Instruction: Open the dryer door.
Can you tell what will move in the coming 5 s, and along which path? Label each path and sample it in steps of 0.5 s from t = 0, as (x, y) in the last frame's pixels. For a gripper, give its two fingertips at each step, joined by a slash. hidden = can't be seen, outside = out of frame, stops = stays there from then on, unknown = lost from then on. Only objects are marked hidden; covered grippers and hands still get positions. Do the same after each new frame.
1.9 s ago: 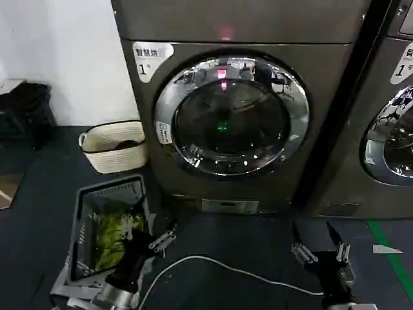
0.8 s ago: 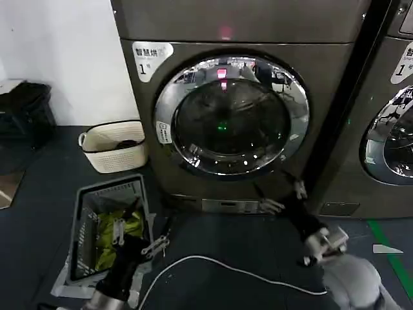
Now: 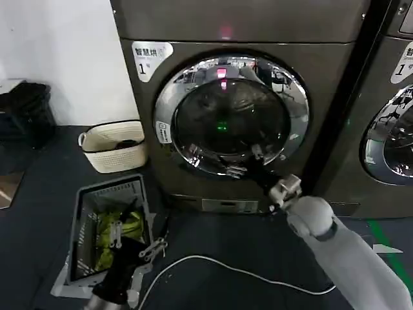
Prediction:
round chrome-rimmed dryer door: (232, 116) (232, 116) (232, 116) (232, 116) (232, 116) (231, 116) (230, 116) (231, 116) (230, 117) (227, 121) (230, 131)
left gripper: (137, 198)/(169, 216) (136, 198)/(168, 216) (135, 200)/(168, 217) (132, 201)/(166, 217) (130, 203)/(164, 216) (127, 203)/(162, 216) (127, 203)/(162, 216) (126, 203)/(162, 216) (125, 203)/(160, 216) (112, 206)/(150, 214) (91, 196)/(128, 209)
right gripper: (217, 156)/(241, 140) (196, 150)/(219, 131) (179, 143)/(199, 126) (169, 139)/(188, 121) (162, 136)/(180, 118) (158, 135)/(176, 117) (156, 135)/(173, 116) (155, 136)/(172, 117) (153, 145)/(169, 123) (152, 160)/(166, 134) (165, 188)/(170, 154)

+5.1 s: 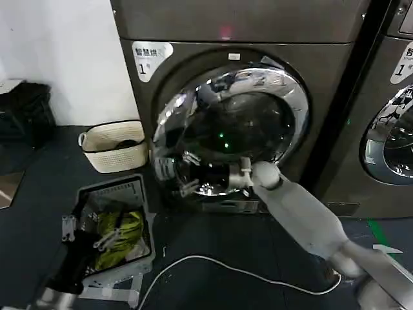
round chrome-rimmed dryer door: (230, 133) (235, 145) (243, 160) (257, 170) (272, 180) (312, 192) (360, 196) (375, 184) (378, 169) (385, 159) (387, 160)
left gripper: (87, 193)/(123, 208) (86, 184)/(121, 196) (106, 170)/(137, 185) (144, 157)/(168, 178) (210, 169)/(228, 198) (264, 173)/(280, 206) (304, 171)/(326, 209) (326, 164)/(341, 206) (334, 179)/(344, 216) (316, 196)/(324, 227) (210, 218)/(214, 223)
right gripper: (168, 194)/(172, 159) (196, 225)/(188, 185) (236, 235)/(232, 192) (298, 213)/(318, 178) outside outside outside outside outside outside outside

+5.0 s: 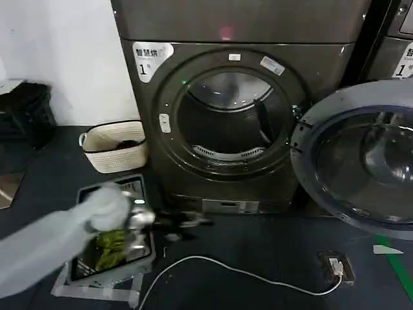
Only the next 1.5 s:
left gripper: (210, 218)/(214, 223) (128, 218)/(129, 223) (101, 219)/(103, 224) (92, 224)/(94, 229)

